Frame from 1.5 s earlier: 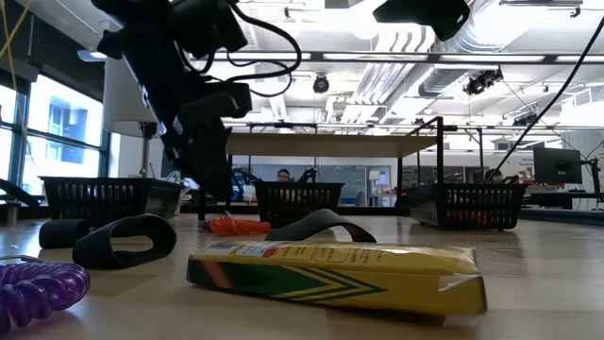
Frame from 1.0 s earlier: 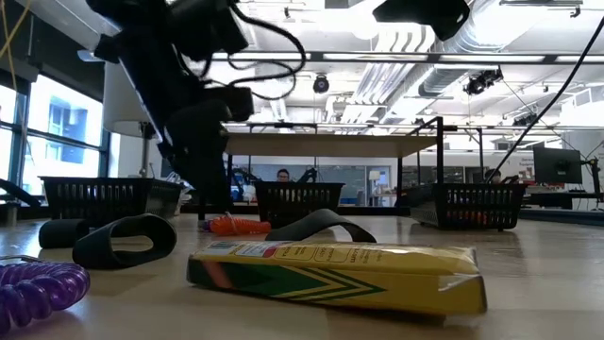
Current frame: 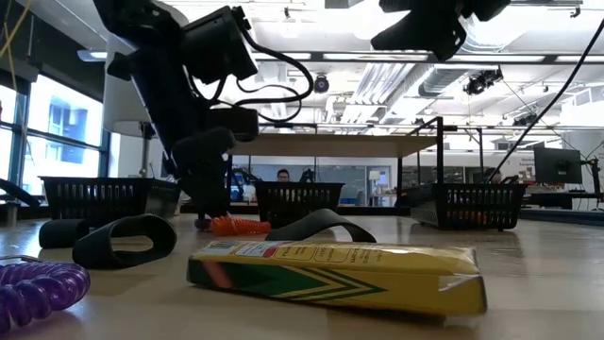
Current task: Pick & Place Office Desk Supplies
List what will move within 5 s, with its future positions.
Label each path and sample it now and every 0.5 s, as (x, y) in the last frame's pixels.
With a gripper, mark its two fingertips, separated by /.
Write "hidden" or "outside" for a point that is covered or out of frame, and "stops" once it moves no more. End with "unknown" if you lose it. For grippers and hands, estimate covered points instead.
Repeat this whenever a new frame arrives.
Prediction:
purple coil keychain: (211, 225) (222, 193) (233, 161) (254, 115) (263, 102) (276, 90) (282, 92) (287, 104) (372, 85) (440, 128) (444, 178)
robot's left gripper: (220, 234)/(221, 235) (229, 221)/(229, 221) (234, 175)/(234, 175) (261, 92)/(261, 92) (265, 80)/(265, 80) (277, 66)/(277, 66) (280, 68)/(280, 68) (282, 66)/(287, 60) (283, 63)/(289, 56) (285, 71)/(283, 51) (283, 66)/(280, 45)
robot's right gripper: (382, 7)/(373, 41) (382, 9)/(373, 43) (381, 5)/(374, 43) (352, 36)/(355, 68) (278, 82)/(294, 107) (267, 74)/(280, 100) (273, 87)/(273, 88) (278, 102)/(278, 102) (361, 89)/(361, 89) (433, 128)/(433, 129) (441, 182)/(443, 182)

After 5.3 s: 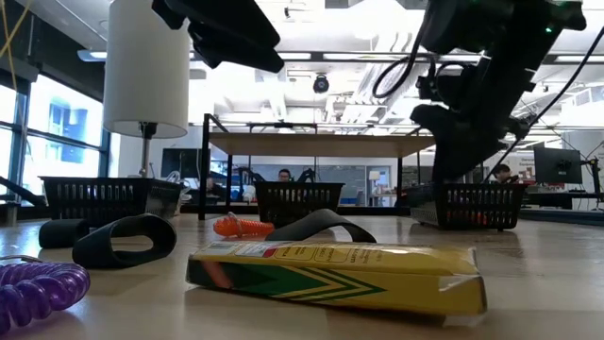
wide black rubber band: (64, 233) (64, 233) (64, 233) (64, 233) (64, 233) (64, 233) (64, 233) (61, 234) (60, 235) (75, 231) (73, 141)
robot's left gripper: (280, 65)/(276, 44) (251, 75)/(234, 49) (164, 129)/(135, 107) (109, 156)/(78, 140) (93, 194)/(23, 188) (100, 189)/(18, 201) (96, 229)/(0, 253) (92, 245)/(18, 263) (86, 254)/(44, 263) (79, 254)/(77, 255) (76, 148)/(75, 148)
robot's right gripper: (436, 181)/(447, 179) (407, 123)/(412, 125) (398, 83)/(397, 95) (394, 79)/(395, 92) (389, 71)/(390, 85) (389, 70)/(389, 84) (388, 70)/(389, 84) (385, 65)/(386, 80) stops

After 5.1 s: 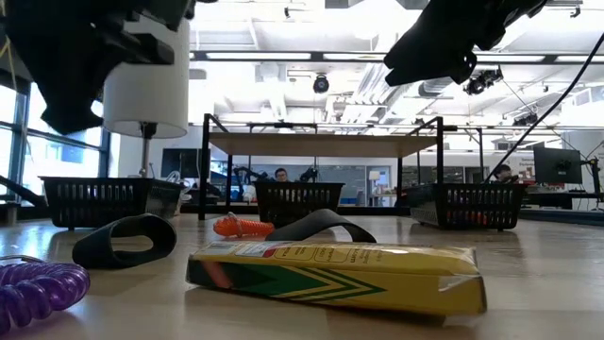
wide black rubber band: (72, 118) (88, 133) (105, 149) (116, 160) hidden hidden hidden hidden hidden hidden hidden
robot's left gripper: (71, 132)/(70, 132) (116, 109)/(116, 109) (103, 163)/(103, 163) (131, 168)/(131, 170) (120, 163)/(120, 166) (116, 136)/(116, 130) (176, 104)/(171, 91) (218, 149)/(216, 133) (245, 171)/(253, 168) (238, 202)/(251, 203) (231, 225)/(243, 229)

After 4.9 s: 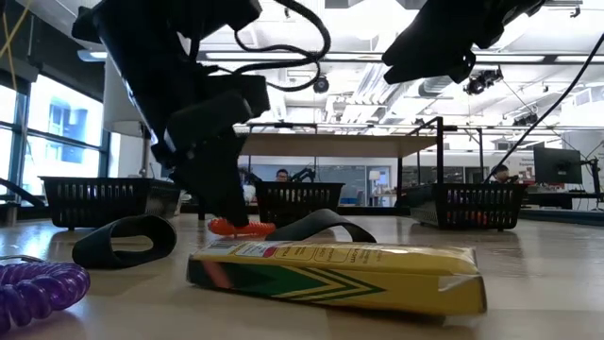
orange coil keychain: (242, 228) (242, 228) (244, 193) (255, 135) (279, 73) (288, 41) (302, 36) (317, 52) (357, 108) (413, 128) (461, 125)
robot's left gripper: (232, 221)/(245, 226) (223, 238)/(233, 245) (223, 242)/(225, 243) (248, 155)/(248, 154) (269, 88)/(268, 86) (281, 47)/(281, 43) (303, 54)/(303, 51) (304, 58)/(304, 52) (314, 106)/(317, 79) (308, 103)/(307, 65) (292, 107)/(284, 66)
robot's right gripper: (384, 63)/(385, 79) (385, 61)/(386, 77) (389, 57)/(389, 77) (395, 29)/(385, 56) (382, 8)/(353, 17) (346, 24)/(323, 25) (339, 21)/(322, 21) (335, 31)/(331, 30) (348, 66)/(345, 65) (438, 81)/(437, 81) (463, 121)/(464, 121)

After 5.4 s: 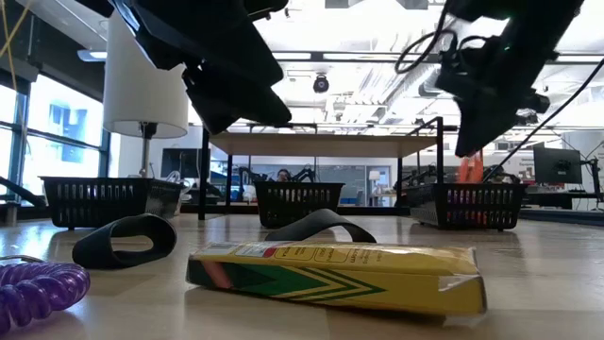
orange coil keychain: (470, 171) (475, 194) (478, 203) (478, 203) (478, 203) (478, 203) (478, 203) hidden (478, 203) stops
wide black rubber band: (321, 228) (321, 228) (321, 228) (321, 228) (321, 228) (321, 228) (321, 228) (316, 228) (314, 223) (316, 203) (297, 160)
robot's left gripper: (282, 120)/(272, 82) (230, 149)/(213, 120) (130, 179)/(103, 153) (154, 148)/(127, 110) (166, 128)/(139, 83) (96, 111)/(30, 49) (41, 85)/outside (35, 77)/outside (48, 79)/outside (101, 75)/(31, 6) (234, 80)/(216, 75)
robot's right gripper: (459, 153)/(464, 153) (414, 122)/(426, 124) outside/(416, 10) (398, 88)/(365, 95) (389, 59)/(360, 75) (391, 136)/(354, 136) (369, 201)/(335, 188) (345, 258)/(321, 235) (323, 242)/(315, 235) (319, 219)/(319, 219) (310, 182)/(310, 182)

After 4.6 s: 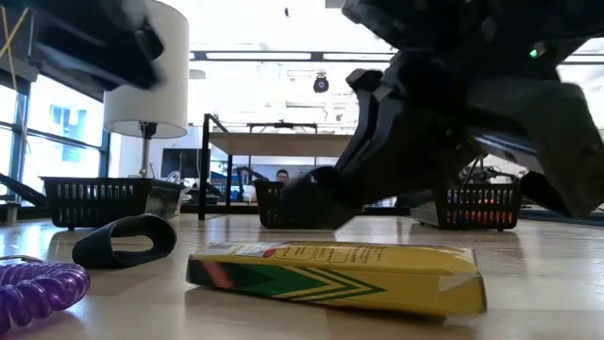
wide black rubber band: (316, 198) (292, 150) (278, 119) (273, 112) (272, 111) (272, 112) (271, 115) (270, 118) (260, 119) (214, 119) (169, 118)
robot's left gripper: (147, 81)/(104, 32) (237, 83)/(221, 78) (255, 99)/(251, 92) (253, 100)/(248, 93) (255, 99)/(249, 91) (255, 99)/(250, 91) (259, 101)/(255, 94) (263, 124)/(263, 124) (263, 120)/(263, 120) (266, 100)/(266, 100) (193, 92)/(193, 92)
robot's right gripper: (322, 209)/(322, 208) (303, 170)/(303, 170) (278, 123)/(278, 123) (278, 118)/(278, 118) (276, 119)/(276, 119) (275, 116)/(275, 116) (274, 118)/(274, 117) (274, 121)/(274, 121) (276, 121)/(278, 117) (318, 80)/(332, 63) (328, 69)/(342, 53)

